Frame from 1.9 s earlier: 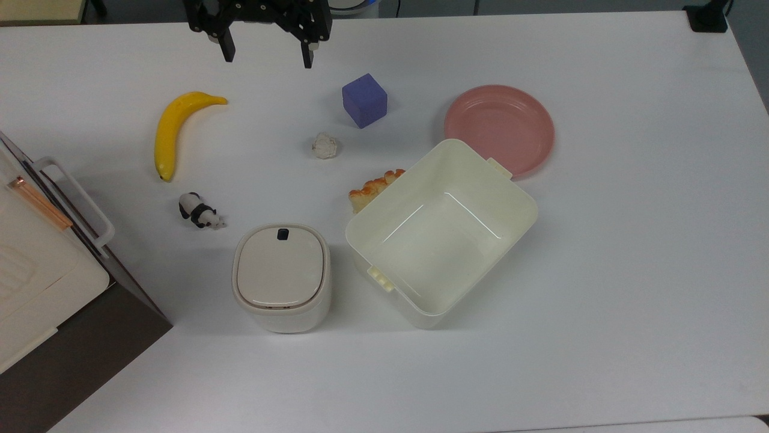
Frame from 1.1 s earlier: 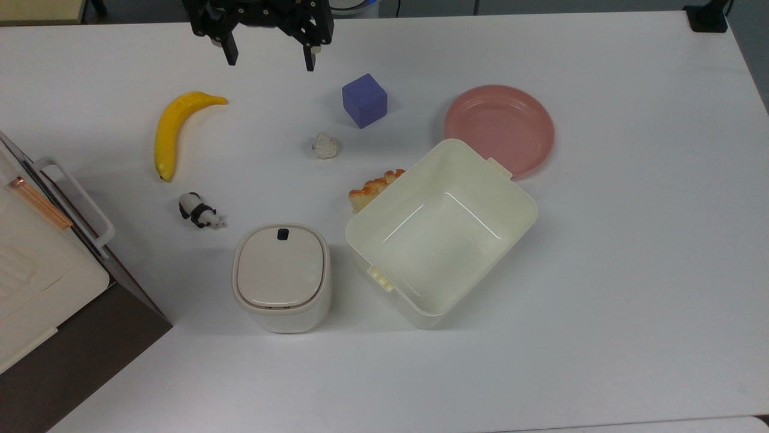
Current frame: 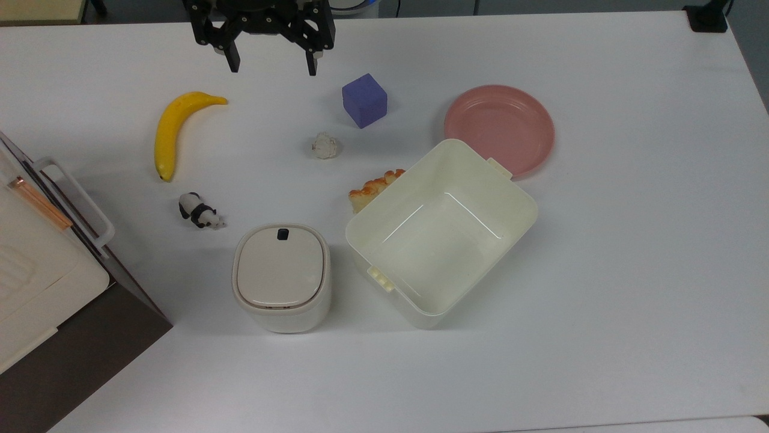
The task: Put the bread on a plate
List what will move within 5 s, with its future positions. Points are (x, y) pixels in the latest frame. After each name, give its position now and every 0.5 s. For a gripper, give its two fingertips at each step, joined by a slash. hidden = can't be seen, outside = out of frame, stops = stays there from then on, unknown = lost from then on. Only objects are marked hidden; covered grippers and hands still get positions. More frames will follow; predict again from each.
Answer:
cream plastic bin: (441, 231) (441, 231) (441, 231) (441, 231) (441, 231) (441, 231) (445, 234) (447, 236) (451, 240) (457, 245) (457, 245)
gripper: (241, 68)/(310, 71) (255, 75)/(323, 74) (303, 116)/(361, 111) (309, 169)/(360, 167) (319, 181)/(370, 180) (333, 181)/(383, 179) (339, 186)/(388, 184) (339, 188)/(389, 187) (347, 194)/(396, 192) (351, 206)/(398, 205) (371, 209)/(387, 208)

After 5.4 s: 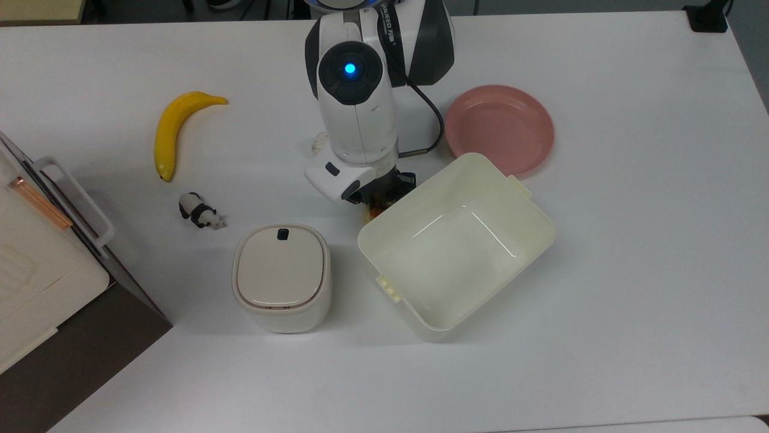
toasted bread roll: (386, 206) (393, 166) (461, 113) (488, 106) (494, 112) (480, 125) stops
gripper: (375, 208)/(382, 208) (381, 164)/(387, 164) (455, 104)/(460, 103) (495, 100)/(500, 97) (495, 118)/(499, 116) (482, 125)/(511, 112) (469, 130)/(511, 113) (384, 90)/(442, 81) (317, 86)/(380, 84) (244, 76)/(313, 82) (227, 69)/(297, 76)

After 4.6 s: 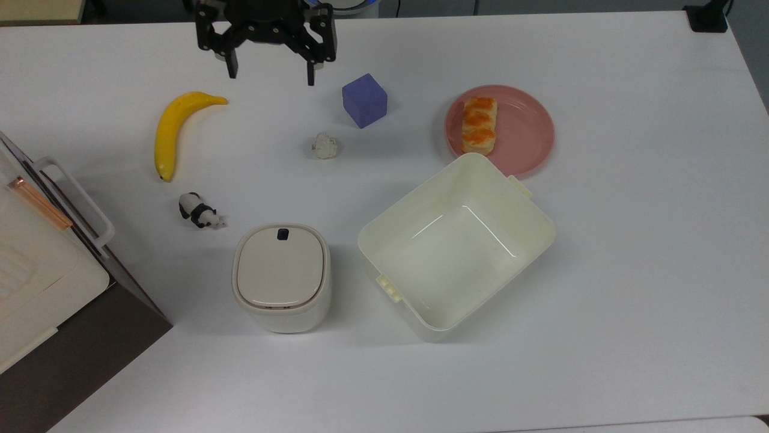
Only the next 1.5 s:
gripper: (238, 73)/(308, 80) (227, 69)/(297, 76) (253, 77)/(321, 80) (254, 79)/(322, 81)

